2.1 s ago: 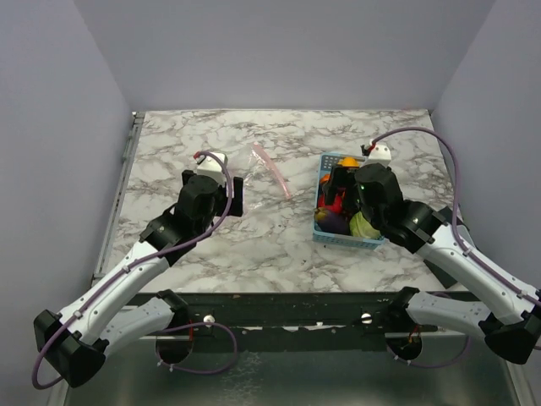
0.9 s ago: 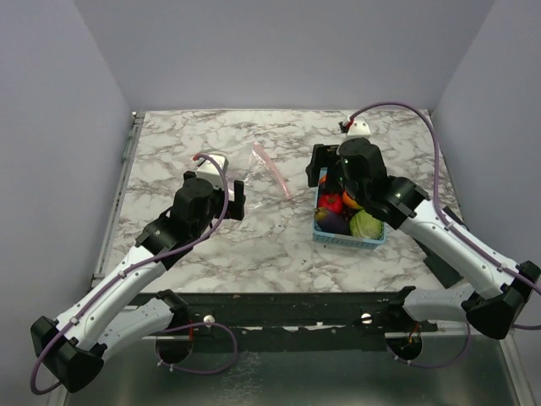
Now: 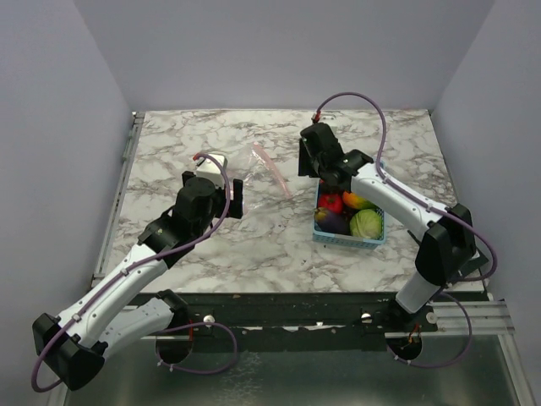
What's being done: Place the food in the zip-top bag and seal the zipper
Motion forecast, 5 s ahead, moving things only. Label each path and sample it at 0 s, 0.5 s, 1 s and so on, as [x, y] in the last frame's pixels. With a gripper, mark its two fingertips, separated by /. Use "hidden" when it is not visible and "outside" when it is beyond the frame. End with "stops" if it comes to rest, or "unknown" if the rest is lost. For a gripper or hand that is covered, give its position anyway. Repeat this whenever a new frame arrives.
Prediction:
blue plastic basket: [350, 201] [350, 201] [350, 201] [350, 201] [352, 201] [355, 204] [358, 209] stops
plump dark purple eggplant: [332, 222] [332, 222] [332, 222] [332, 222] [337, 224] [344, 230] [350, 237] stops
robot's right gripper: [303, 166]/[319, 166] [309, 174]/[321, 175] [311, 176]/[322, 176] [313, 179]/[320, 179] [318, 184]/[319, 184] [322, 192]/[323, 192] [319, 200]/[324, 199] [310, 177]/[322, 176] [288, 162]/[304, 159] [276, 158]/[291, 155] [275, 158]/[291, 157]

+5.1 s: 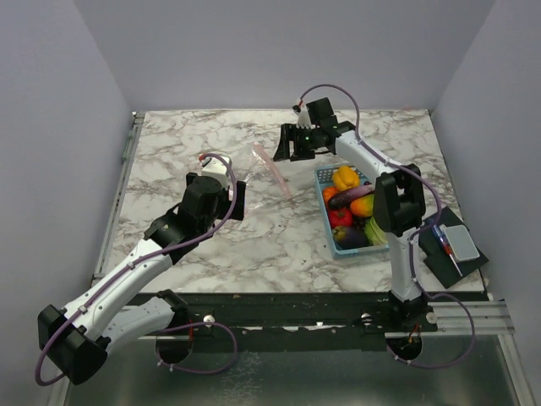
clear zip-top bag with pink zipper: [242, 184] [241, 184] [240, 184] [239, 184] [237, 184] [234, 184] [232, 184] [229, 185] [228, 183] [233, 176] [240, 169]
robot's left gripper: [211, 192]/[242, 199] [211, 193]/[242, 199] [211, 193]/[242, 199] [211, 193]/[242, 199] [211, 193]/[242, 199] [211, 193]/[242, 199] [211, 193]/[242, 199] [211, 193]/[242, 199] [211, 193]/[242, 199] [211, 193]/[242, 199] [216, 169]/[249, 172]
robot's right gripper: [274, 160]/[290, 160] [269, 166]/[282, 168] [265, 168]/[276, 171] [269, 175]/[279, 178] [271, 184]/[278, 186] [271, 181]/[275, 183] [269, 182]/[273, 184] [267, 187]/[270, 188] [268, 187]/[268, 187] [267, 173]/[267, 173] [268, 171]/[268, 171]

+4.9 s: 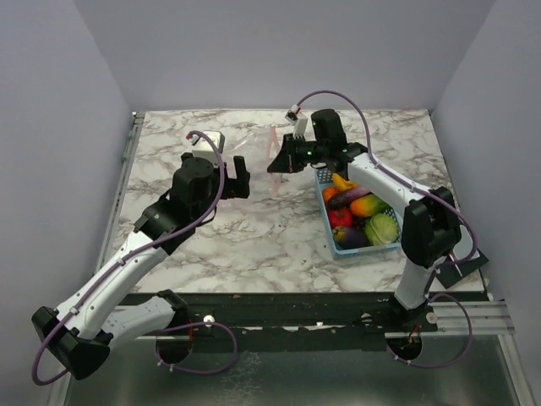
clear zip-top bag with pink zipper: [238, 169] [244, 168] [248, 173] [245, 174] [242, 181] [240, 198] [238, 212] [230, 208] [228, 203] [231, 203] [235, 204]
robot's left gripper: [216, 171]/[248, 174] [225, 158]/[259, 161] [233, 154]/[266, 157] [238, 156]/[270, 160] [240, 160]/[267, 164] [254, 167]/[257, 168] [256, 170]/[256, 170] [251, 175]/[251, 175] [250, 176]/[250, 176] stops
robot's right gripper: [268, 171]/[268, 171] [268, 169]/[268, 169] [269, 175]/[269, 175] [265, 179]/[265, 179] [262, 181]/[262, 181] [261, 183]/[261, 183] [260, 183]/[262, 182] [267, 176]/[280, 168] [265, 180]/[281, 174] [262, 184]/[272, 181] [265, 177]/[265, 177]

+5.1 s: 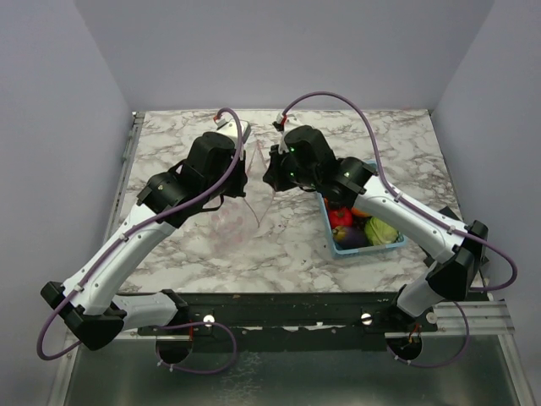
clear zip-top bag with pink zipper: [236, 204] [230, 202] [224, 200] [220, 198] [221, 200] [223, 202] [221, 200] [214, 200] [208, 200] stops
robot's left gripper: [245, 178]/[247, 179] [242, 178]/[249, 180] [240, 176]/[240, 176] [225, 173]/[225, 173] [225, 178]/[225, 178] [227, 185]/[227, 185] [231, 179]/[231, 179] [234, 185]/[234, 185] [232, 189]/[232, 189] stops
robot's right gripper: [265, 178]/[265, 178] [263, 172]/[263, 172] [269, 172]/[269, 172] [271, 188]/[271, 188] [274, 189]/[274, 189] [269, 189]/[271, 189] [269, 176]/[287, 174] [302, 191]/[327, 190] [328, 215]/[358, 222] [338, 220]/[368, 234] [335, 219]/[364, 234]

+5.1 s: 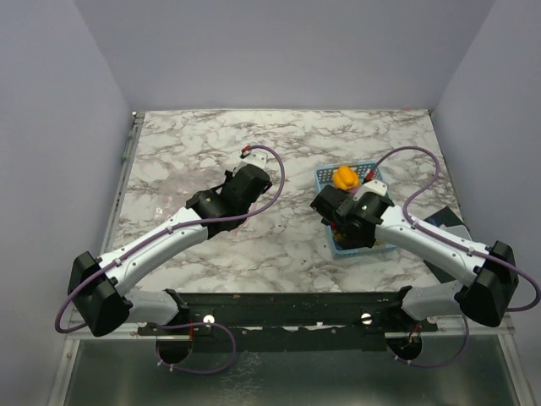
plump dark purple eggplant: [350, 237] [350, 237] [350, 237] [350, 238] [351, 239] [351, 239] [351, 239] hidden [348, 233] [338, 220] [315, 203]
robot's right gripper: [335, 219]/[363, 233] [336, 222]/[360, 234] [343, 225]/[357, 232] [354, 226]/[354, 226] [340, 219]/[363, 229] [330, 222]/[356, 232] [333, 231]/[358, 238] [341, 235]/[356, 237] [345, 232]/[355, 233] [338, 217]/[350, 218] [315, 201]/[325, 200]

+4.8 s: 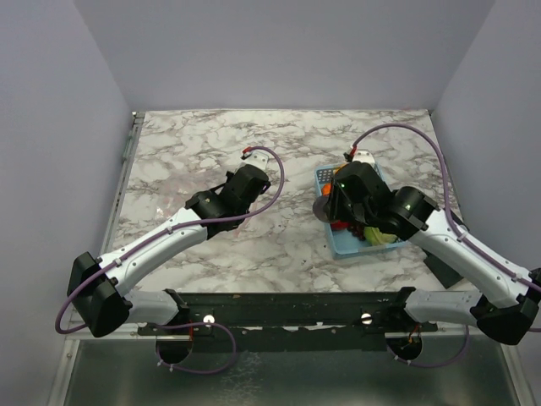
clear zip-top bag with pink zipper: [207, 200] [209, 200] [213, 200] [216, 199] [219, 198] [222, 197] [224, 196] [226, 195] [227, 195] [225, 198] [224, 200]
plump dark purple eggplant: [330, 209] [293, 194] [274, 193] [260, 192] [255, 189] [254, 186] hidden hidden hidden hidden hidden
robot's left gripper: [237, 194]/[237, 194] [237, 193]/[237, 193] [235, 191]/[235, 191] [236, 190]/[236, 190] [238, 190]/[238, 190] [245, 185]/[245, 185] [246, 180]/[246, 180] [246, 179]/[246, 179] [245, 181]/[245, 181] [243, 190]/[243, 190] [242, 188]/[242, 188]
robot's right gripper: [328, 208]/[339, 208] [299, 195]/[309, 193] [277, 193]/[286, 190] [264, 193]/[272, 191] [253, 189]/[261, 188] [246, 188]/[255, 187] [236, 197]/[259, 193] [262, 187]/[285, 184] [306, 205]/[334, 203] [339, 201]/[370, 205] [364, 190]/[393, 203]

